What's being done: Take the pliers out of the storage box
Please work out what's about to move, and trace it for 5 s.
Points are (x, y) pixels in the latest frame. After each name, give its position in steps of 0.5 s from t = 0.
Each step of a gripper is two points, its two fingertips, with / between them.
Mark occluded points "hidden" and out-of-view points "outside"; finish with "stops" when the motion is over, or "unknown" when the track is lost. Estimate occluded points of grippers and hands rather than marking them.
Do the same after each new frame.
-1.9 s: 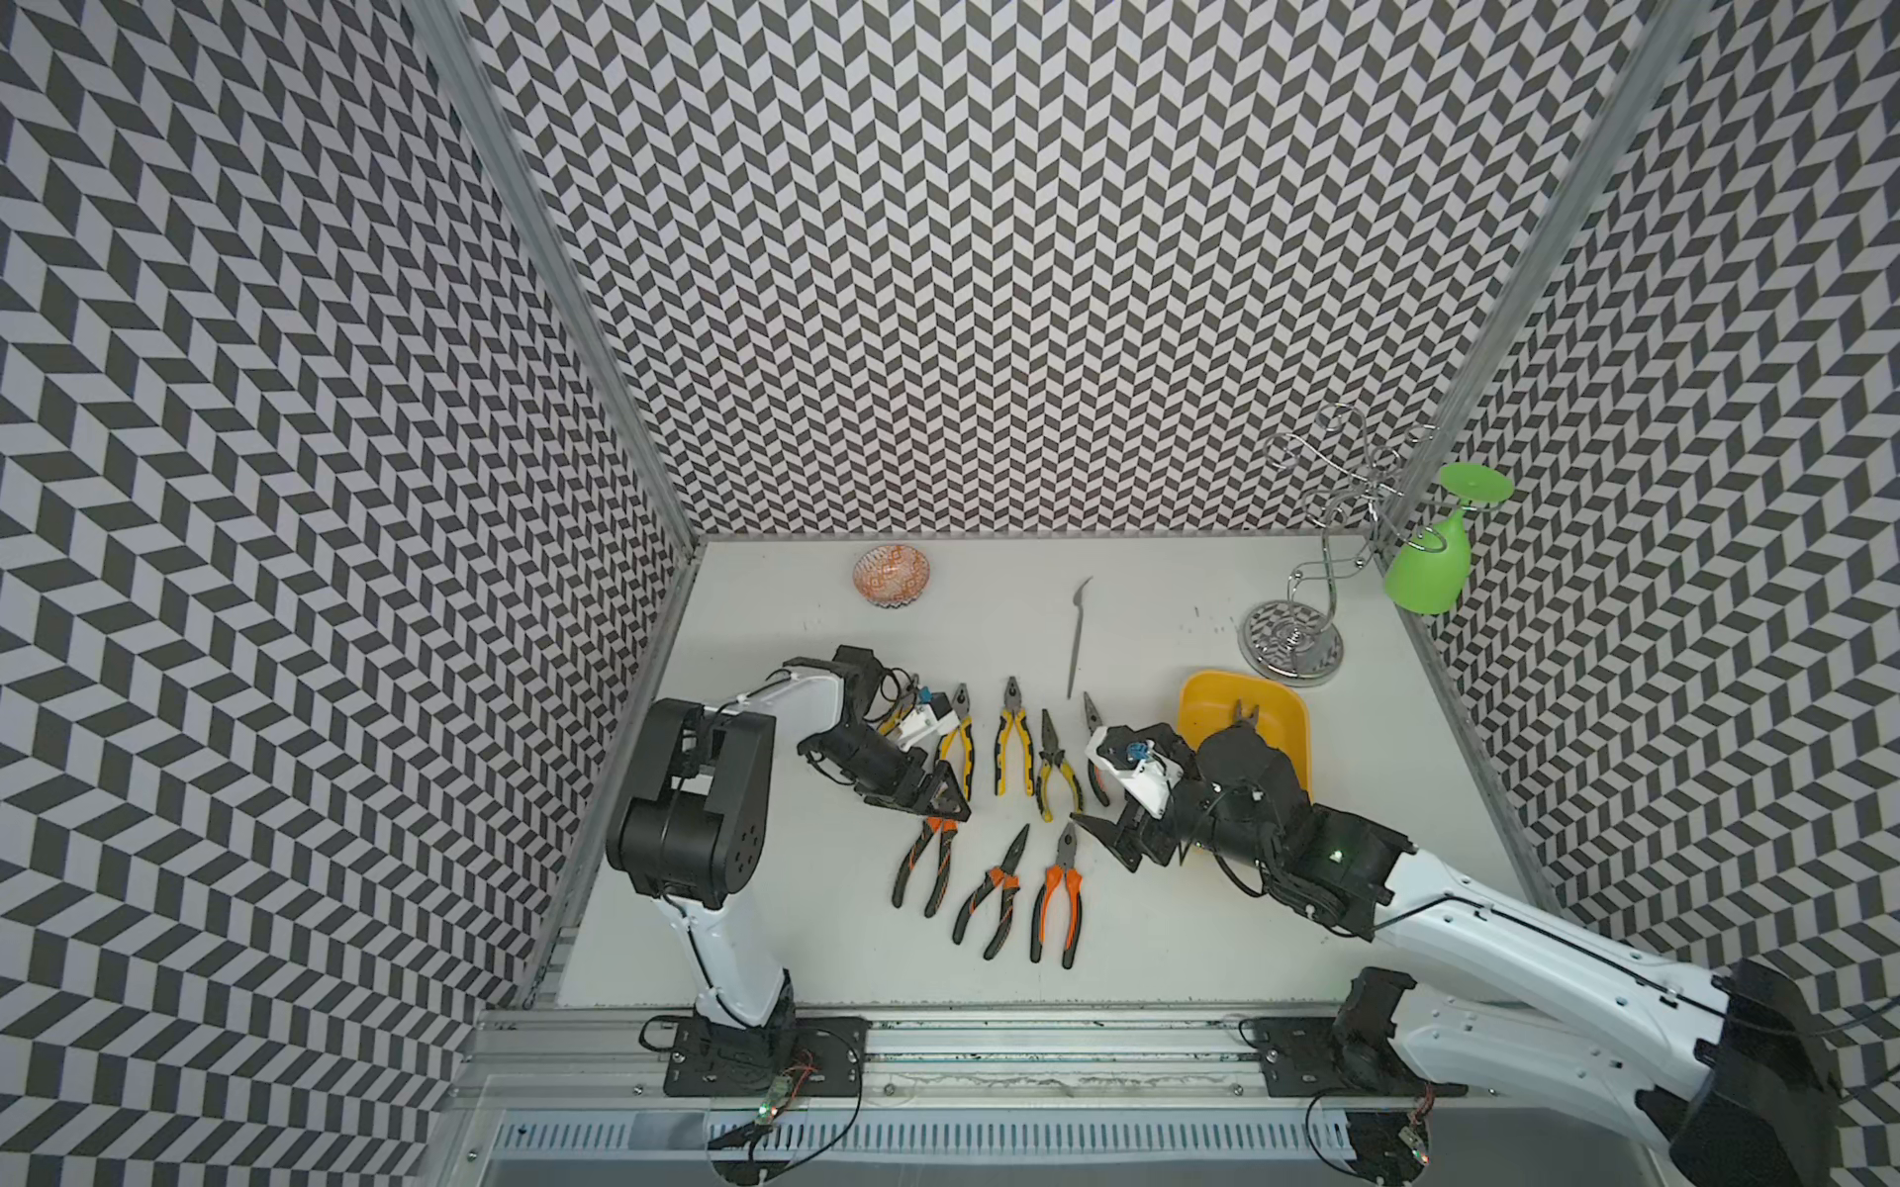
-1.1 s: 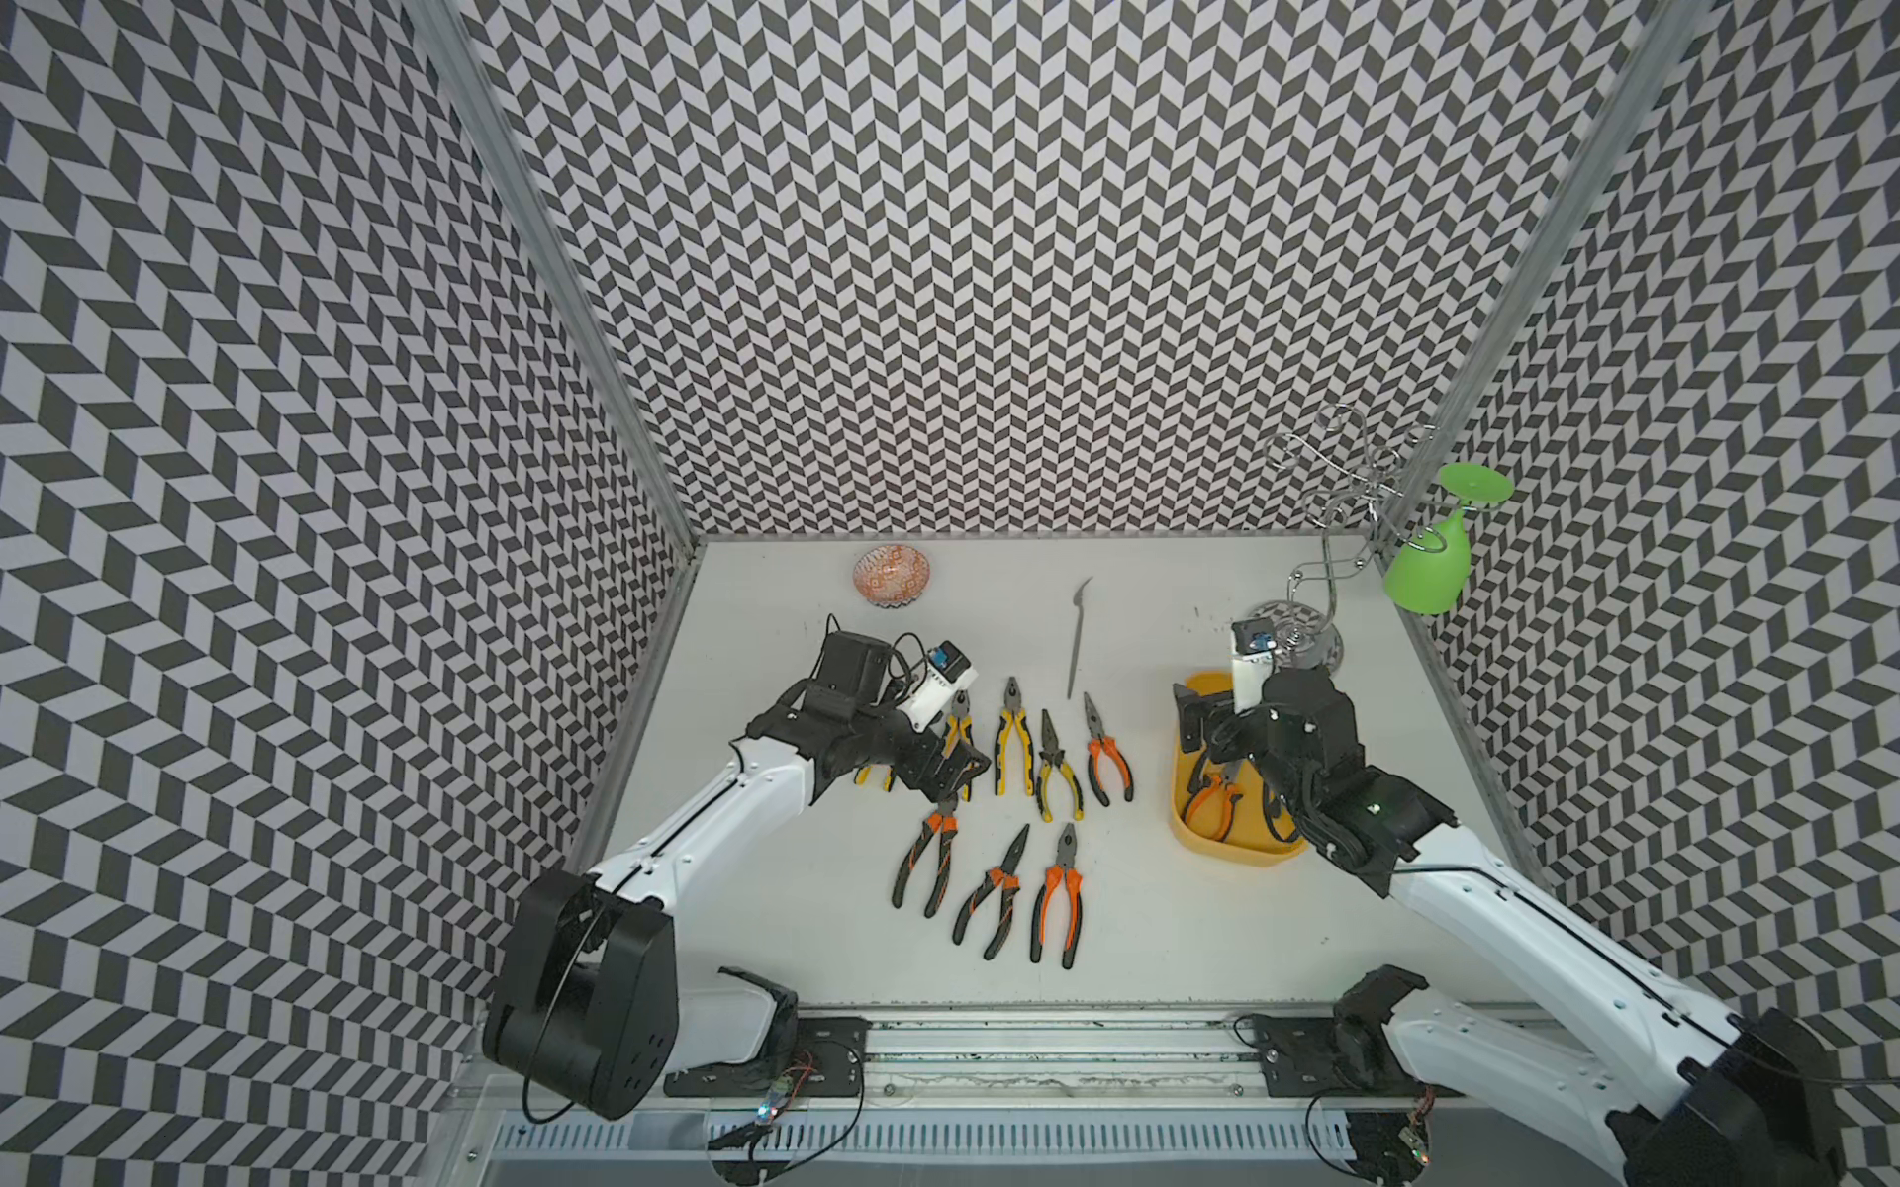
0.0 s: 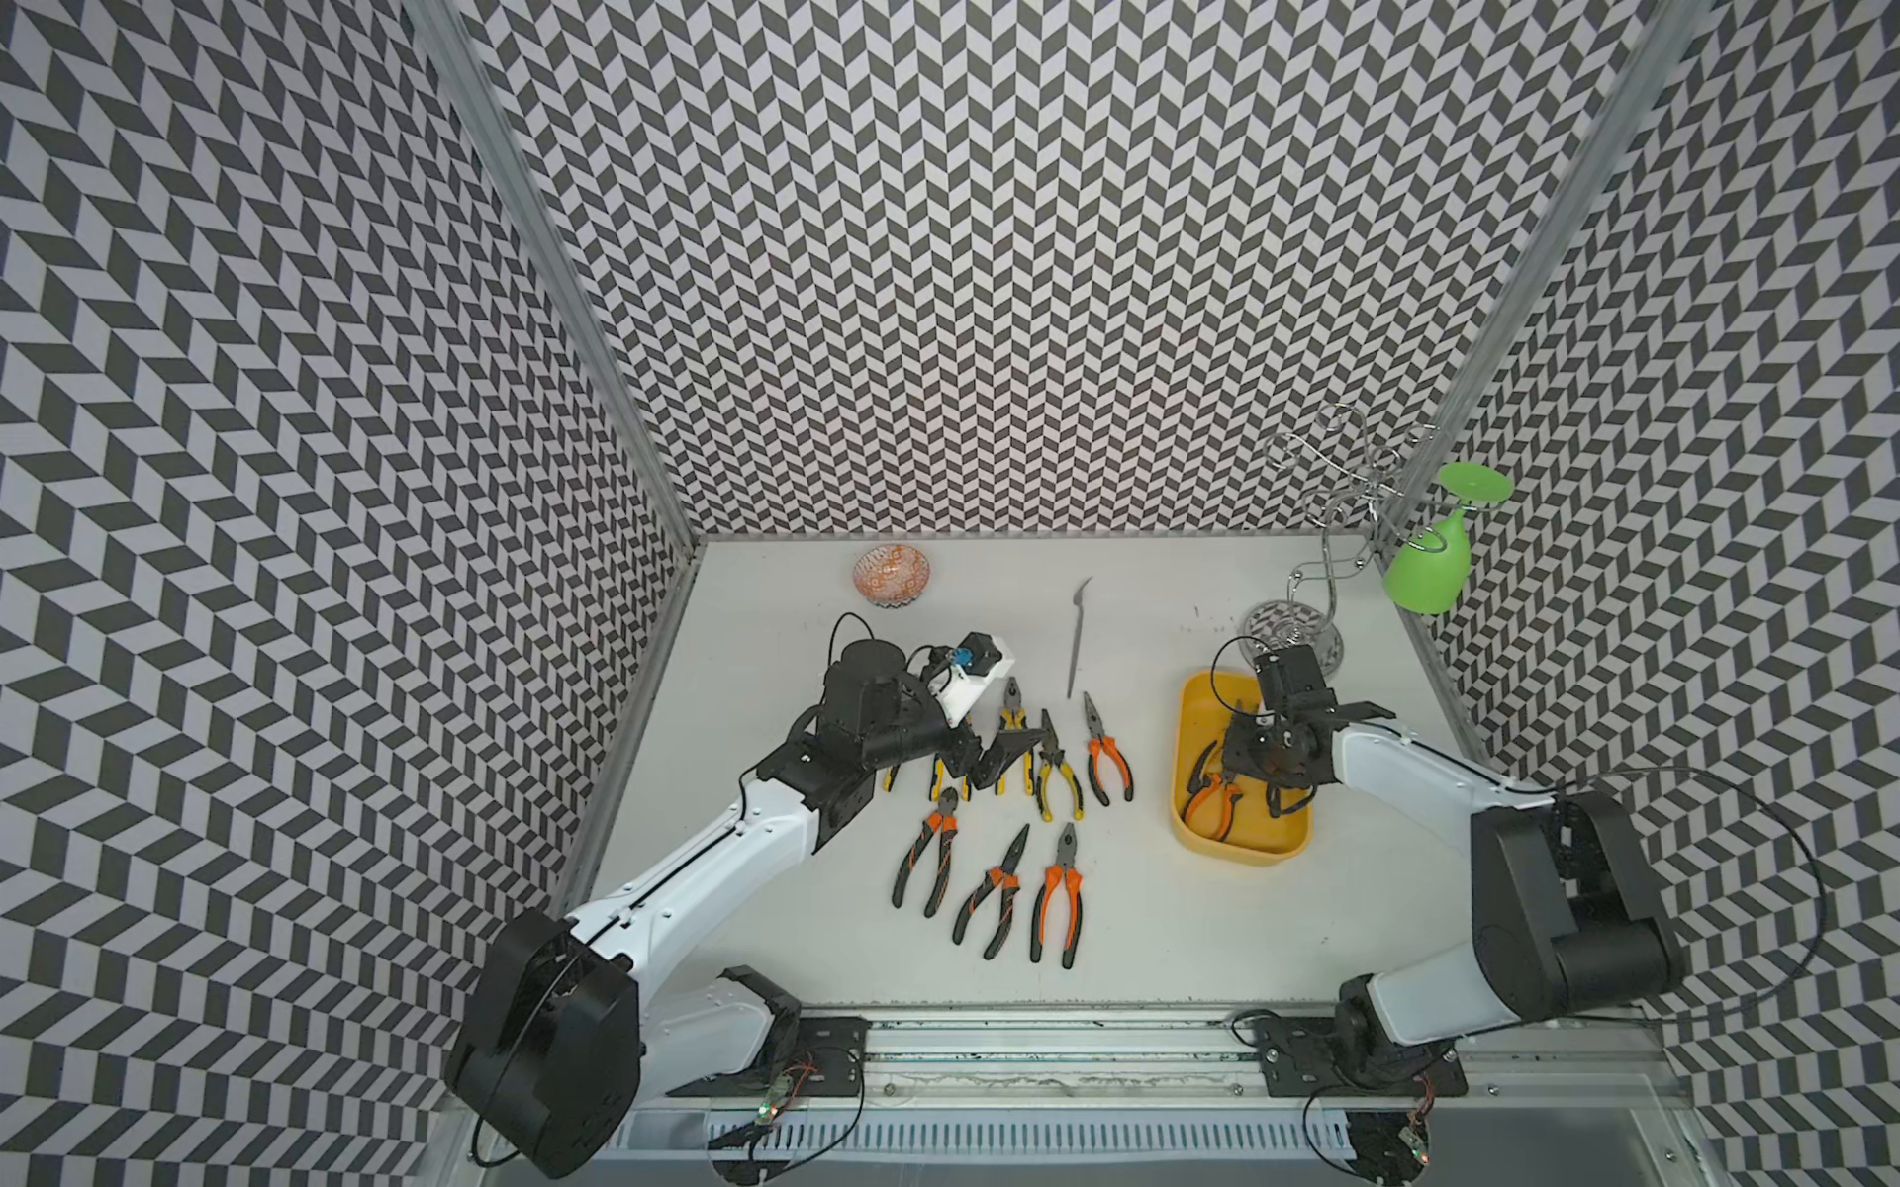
orange-handled long-nose pliers: (1214, 789) (1214, 789) (1232, 792) (1248, 754) (1248, 718) (1234, 694) (1219, 693) (1143, 682) (1007, 673) (871, 692) (839, 717)
robot's left gripper: (1000, 668)/(1043, 733) (999, 675)/(1041, 738) (1001, 674)/(1045, 732) (1081, 684)/(1119, 739) (1171, 676)/(1210, 722) (1224, 676)/(1251, 699) (1234, 679)/(1245, 687) (1175, 694)/(1184, 702) (1015, 657)/(1023, 665) (855, 692)/(866, 694) (849, 723)/(861, 721)
robot's right gripper: (1229, 752)/(1258, 761) (1223, 757)/(1239, 763) (1236, 748)/(1247, 752) (1248, 705)/(1260, 709) (1248, 647)/(1259, 652) (1241, 624)/(1249, 628) (1238, 630)/(1246, 634) (1219, 618)/(1281, 620) (1084, 715)/(1130, 661) (1005, 788)/(1036, 712) (1002, 789)/(1032, 713)

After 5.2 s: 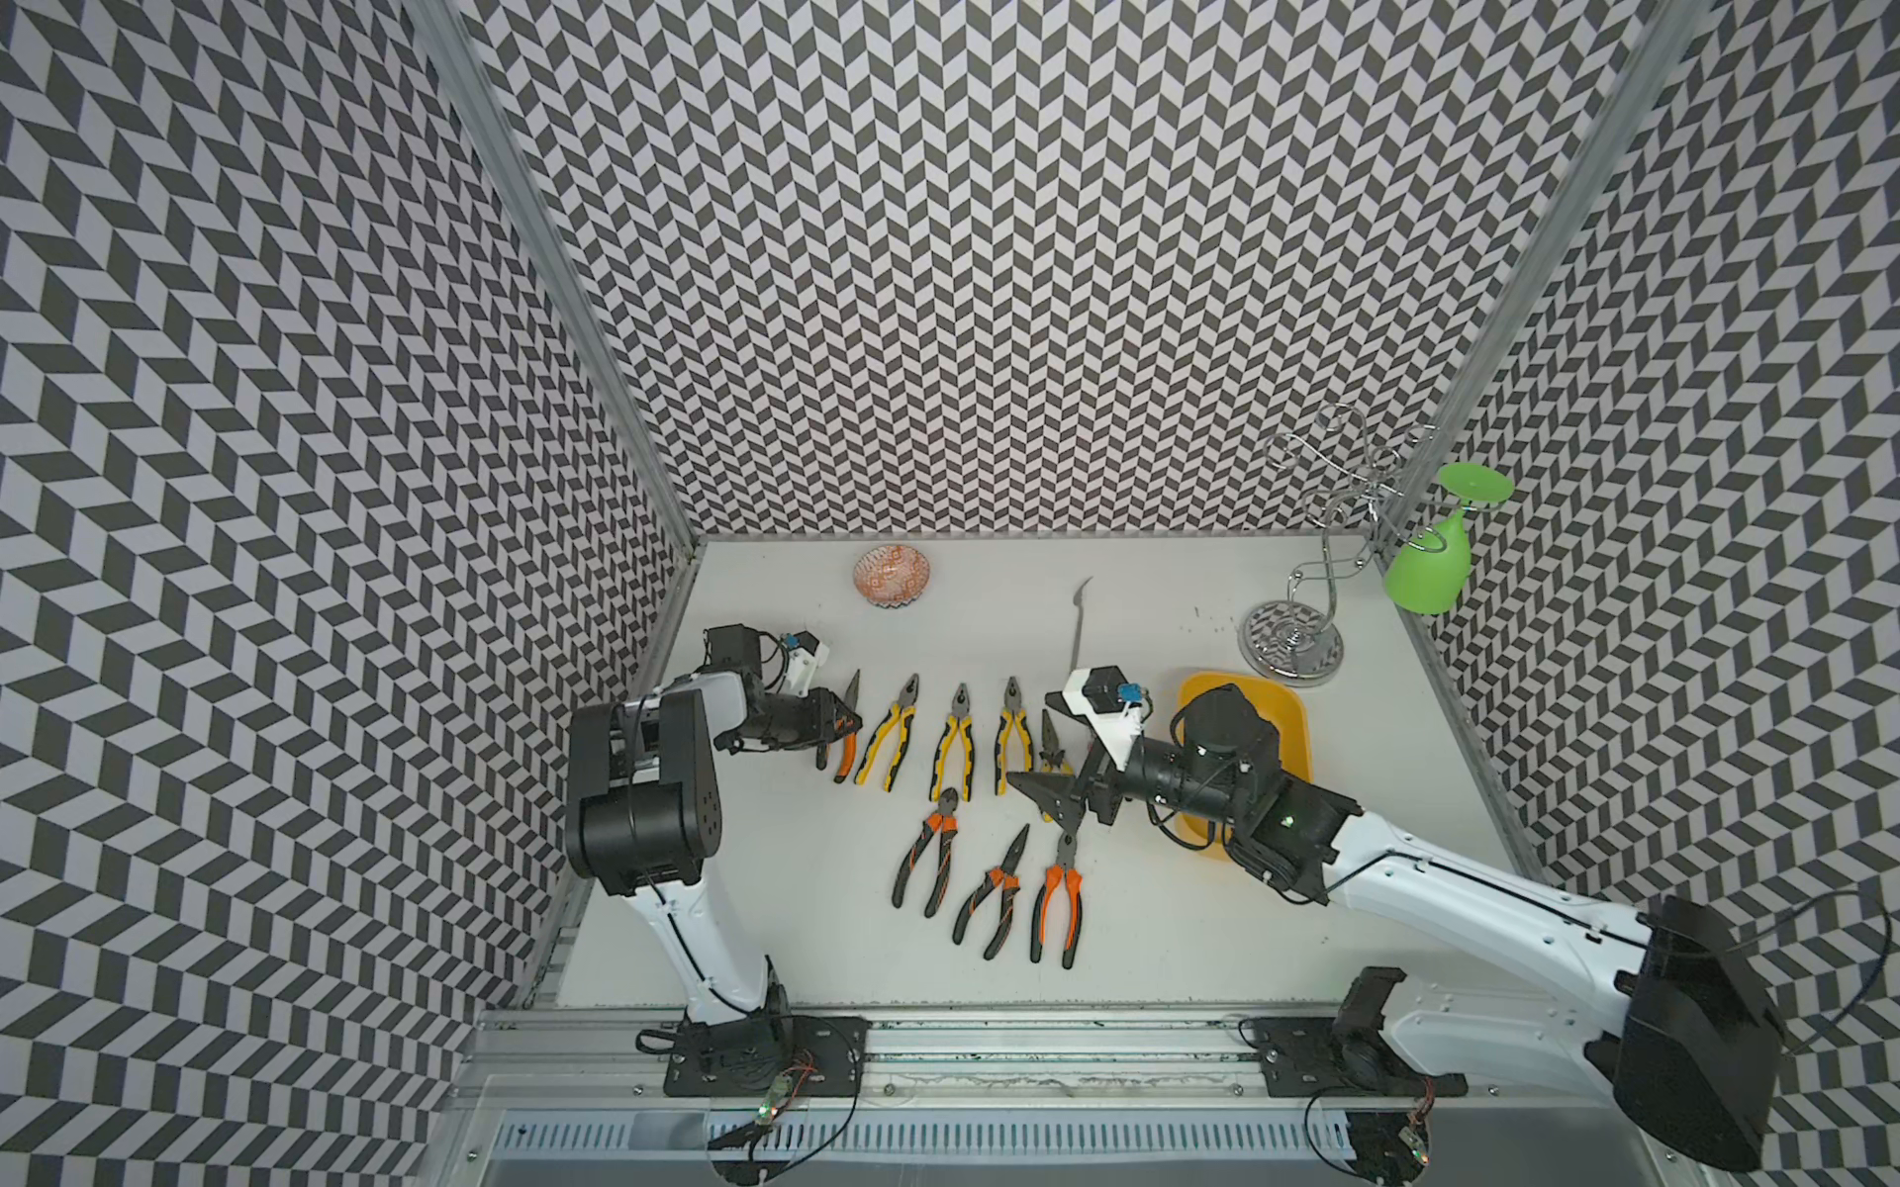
black and yellow pliers: (1232, 757) (1232, 757) (1232, 757) (1232, 757) (1223, 754) (1220, 748) (1186, 711) (1151, 674) (1135, 658) stops
robot's left gripper: (847, 727)/(861, 724) (822, 717)/(871, 708) (841, 682)/(893, 690) (964, 672)/(1002, 738) (980, 659)/(1015, 727) (988, 651)/(1024, 715) (1009, 629)/(1047, 671) (1096, 655)/(1112, 671) (1114, 657)/(1122, 662) (1137, 675)/(1157, 691) (1128, 649)/(1153, 665)
robot's right gripper: (1009, 774)/(1045, 702) (1070, 699)/(1133, 656) (1194, 679)/(1267, 688) (1236, 719)/(1287, 735) (1236, 754)/(1258, 760) (1247, 756)/(1259, 760) (1239, 712)/(1252, 713) (1160, 677)/(1171, 674) (1156, 662)/(1168, 658) (1135, 660)/(1146, 656) (1134, 658)/(1145, 655)

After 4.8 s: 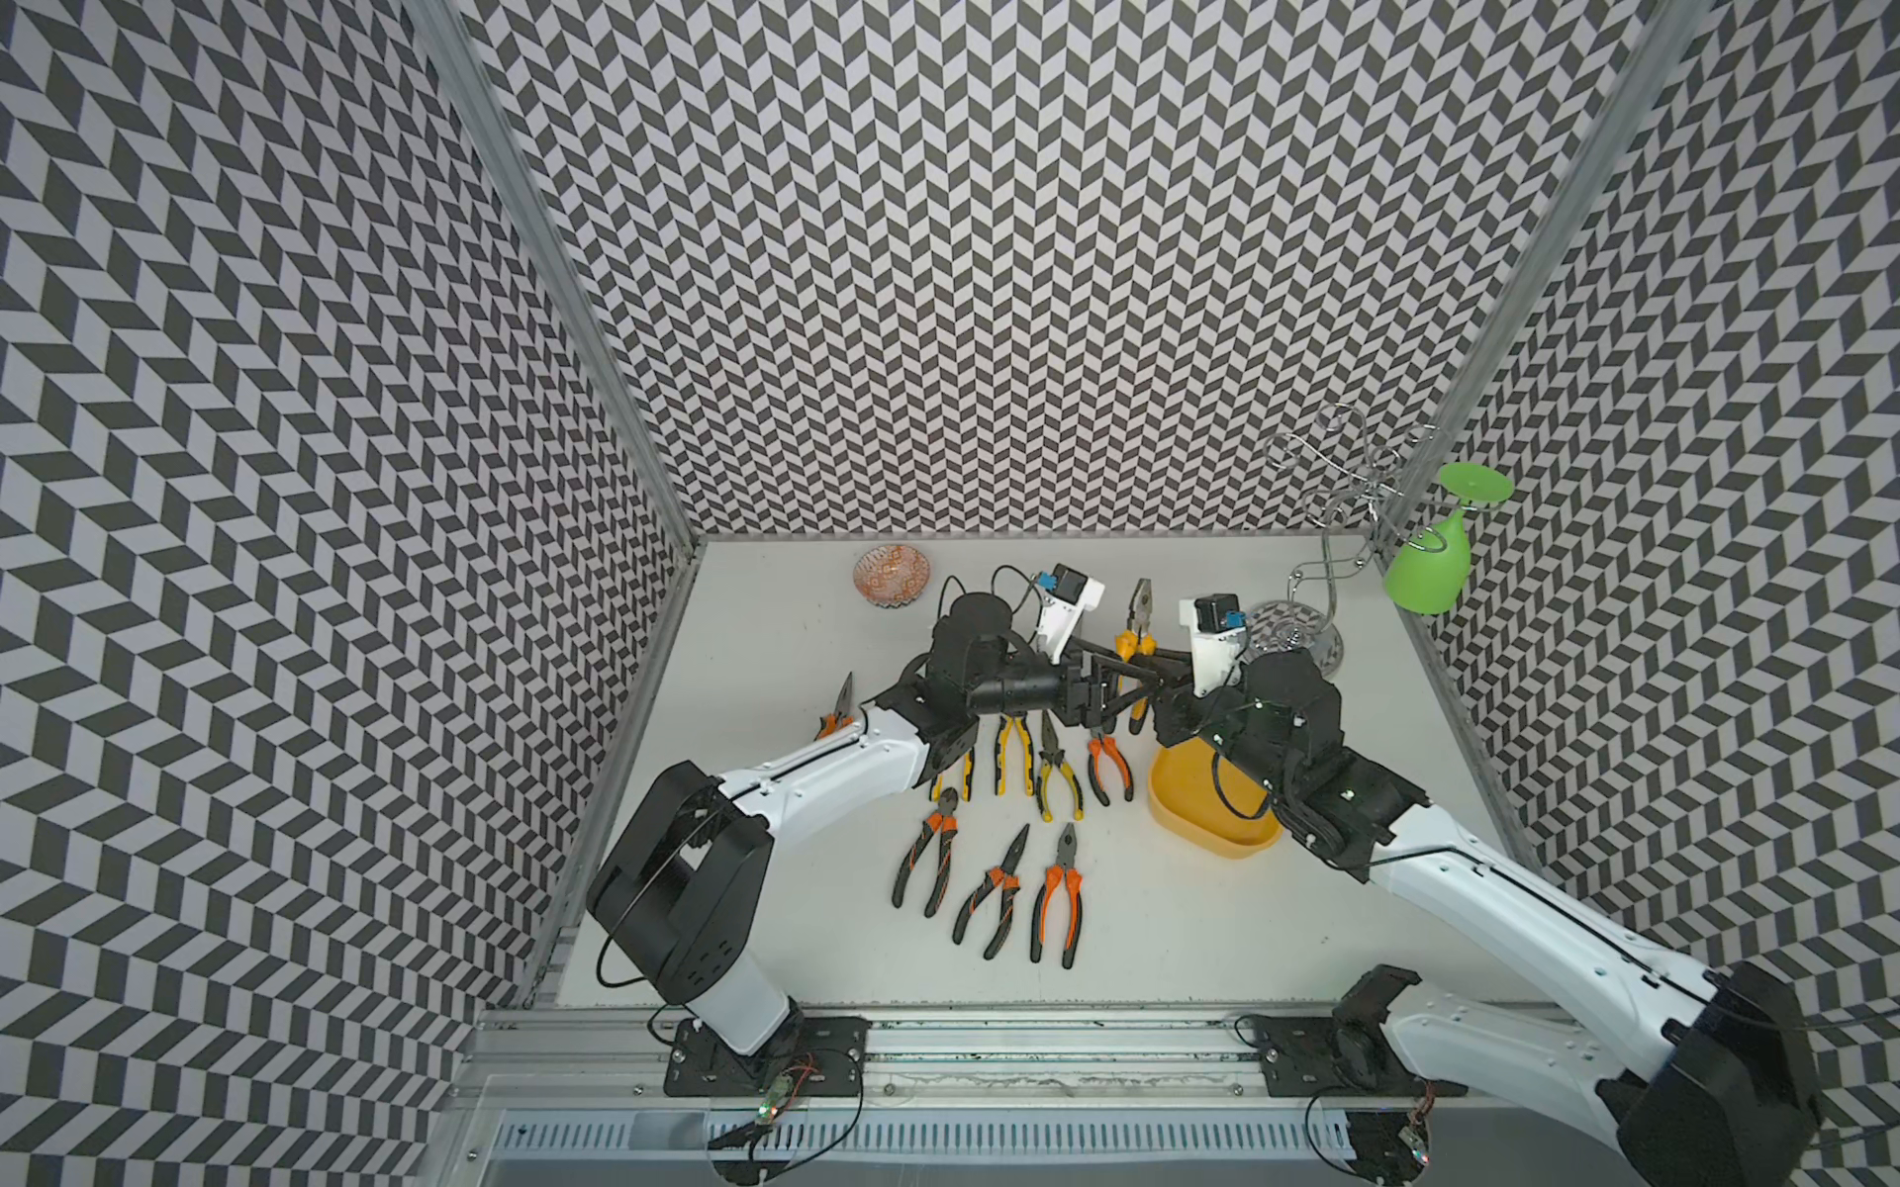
black and yellow pliers: (1131, 656) (1128, 656) (1128, 656) (1035, 669) (942, 683) (826, 702) (772, 694) (781, 727) stops
robot's left gripper: (1134, 663)/(1159, 682) (1131, 638)/(1151, 647) (1143, 645)/(1148, 646) (1100, 653)/(1107, 658) (972, 664)/(979, 669) (839, 692)/(846, 693) (783, 680)/(791, 680) (794, 715)/(803, 713) (772, 712)/(817, 701) (790, 672)/(850, 682) (775, 684)/(847, 688)
robot's right gripper: (1135, 657)/(1146, 653) (1131, 661)/(1142, 657) (1133, 661)/(1144, 658) (1101, 679)/(1156, 645) (1046, 740)/(1089, 672) (1021, 786)/(1051, 705) (1014, 812)/(1033, 726) (1012, 811)/(1033, 726) (1017, 786)/(1048, 705) (1147, 682)/(1218, 647) (1259, 678)/(1343, 686)

